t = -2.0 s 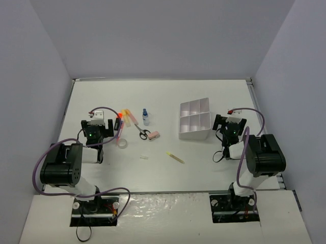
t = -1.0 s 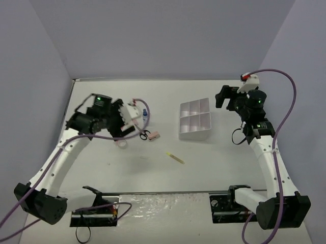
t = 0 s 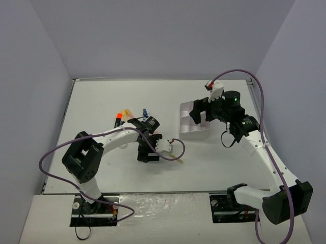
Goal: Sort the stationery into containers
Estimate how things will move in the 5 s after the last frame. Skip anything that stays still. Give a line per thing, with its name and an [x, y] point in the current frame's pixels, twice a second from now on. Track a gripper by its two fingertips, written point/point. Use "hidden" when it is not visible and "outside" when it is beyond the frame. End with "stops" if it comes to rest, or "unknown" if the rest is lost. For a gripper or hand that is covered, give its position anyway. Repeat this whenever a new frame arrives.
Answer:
clear pen cap: hidden hidden hidden hidden [111, 88] [120, 97] [120, 121] [121, 107] stops
robot's left gripper: [149, 149]/[147, 161] [148, 150]/[146, 159] [148, 157]/[148, 157] [134, 112]/[135, 112] [108, 78]/[108, 78] [122, 93]/[123, 94] [123, 117]/[124, 118] [123, 100]/[123, 101] stops
robot's right gripper: [189, 114]/[205, 107] [190, 114]/[205, 107] [190, 114]/[205, 107] [191, 107]/[206, 101] [147, 111]/[157, 99] [142, 111]/[148, 94] [138, 114]/[140, 100] [124, 119]/[125, 106] [118, 114]/[119, 109] [118, 113]/[119, 109] [118, 112]/[118, 111]

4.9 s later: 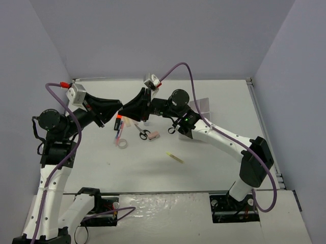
clear pen cap: [121, 106] [120, 105] [122, 102] [123, 103] [123, 103] [122, 104] [121, 106] [120, 110] [110, 124] [106, 132] [104, 132]
robot's left gripper: [122, 102]/[122, 102] [121, 101]/[125, 105] [122, 103]/[124, 106] [122, 100]/[124, 101] [122, 99]/[124, 102] [123, 102]/[124, 104] [124, 104]/[124, 104] [124, 105]/[124, 106] [110, 120]/[111, 121] [105, 132]/[106, 133] [107, 133]/[107, 134]
robot's right gripper: [118, 112]/[118, 111] [118, 112]/[118, 111] [119, 110]/[119, 109] [120, 111]/[120, 110] [120, 111]/[120, 110] [120, 112]/[120, 111] [119, 112]/[119, 111] [118, 122]/[119, 107] [154, 114]/[166, 104] [164, 143]/[179, 139] [169, 136]/[183, 147]

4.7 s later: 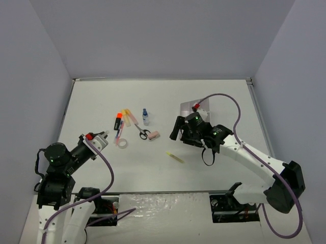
clear pen cap: [106, 133] [102, 132] [104, 129] [107, 125] [103, 117] [101, 109] [103, 97] [107, 91] [116, 102] [120, 108] [119, 106]
slim yellow highlighter: [175, 158] [175, 158] [175, 158] [175, 158] [175, 157] [173, 152] [162, 131] [143, 112] [134, 121] stops
robot's left gripper: [106, 133]/[107, 134] [104, 134]/[105, 134] [109, 128]/[109, 129] [108, 128]/[108, 129] [103, 118]/[103, 119] [100, 111]/[100, 112] [101, 97]/[102, 98] [104, 85]/[104, 85] [117, 103]/[117, 103] [121, 108]/[121, 108] [119, 106]/[119, 106]
robot's right gripper: [170, 137]/[186, 142] [166, 135]/[180, 147] [166, 139]/[182, 136] [168, 157]/[177, 147] [173, 162]/[179, 154] [175, 158]/[176, 157] [161, 133]/[161, 132] [143, 110]/[143, 109] [133, 124]/[133, 124] stops

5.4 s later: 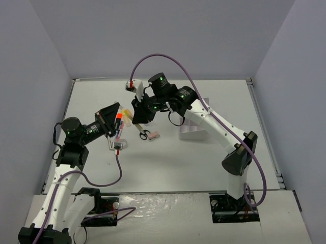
robot's left gripper: [119, 104]/[119, 104] [119, 105]/[119, 105] [119, 106]/[119, 107] [118, 105]/[118, 106] [121, 106]/[121, 106] [121, 105]/[121, 106] [121, 106]/[121, 107] [121, 106]/[120, 106] [120, 109]/[120, 110] [121, 110]/[121, 110] [122, 110]/[122, 110]

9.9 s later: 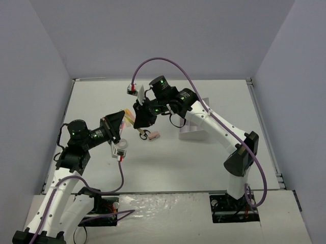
clear pen cap: [123, 113] [126, 111] [130, 109] [126, 105] [128, 104] [127, 102] [128, 102] [128, 102] [129, 103] hidden hidden
slim yellow highlighter: [134, 125] [137, 125] [138, 124] [134, 119] [135, 118] [134, 115] [133, 115] [132, 116] [131, 116] [130, 114] [129, 113]
robot's left gripper: [125, 113]/[124, 113] [128, 113]/[128, 113] [132, 110]/[132, 111] [129, 106]/[128, 106] [131, 105]/[131, 105] [131, 103]/[130, 103] [131, 103]/[131, 104] [131, 104]/[131, 105] [131, 103]/[131, 104] [133, 104]/[133, 105] [134, 104]/[133, 106]
robot's right gripper: [134, 127]/[134, 127] [136, 127]/[136, 126] [136, 125]/[137, 125] [133, 119]/[133, 119] [133, 120]/[133, 120] [132, 116]/[132, 116] [131, 118]/[131, 118] [130, 119]/[130, 118] [130, 118]/[130, 118] [129, 116]/[129, 116] [129, 116]/[130, 115]

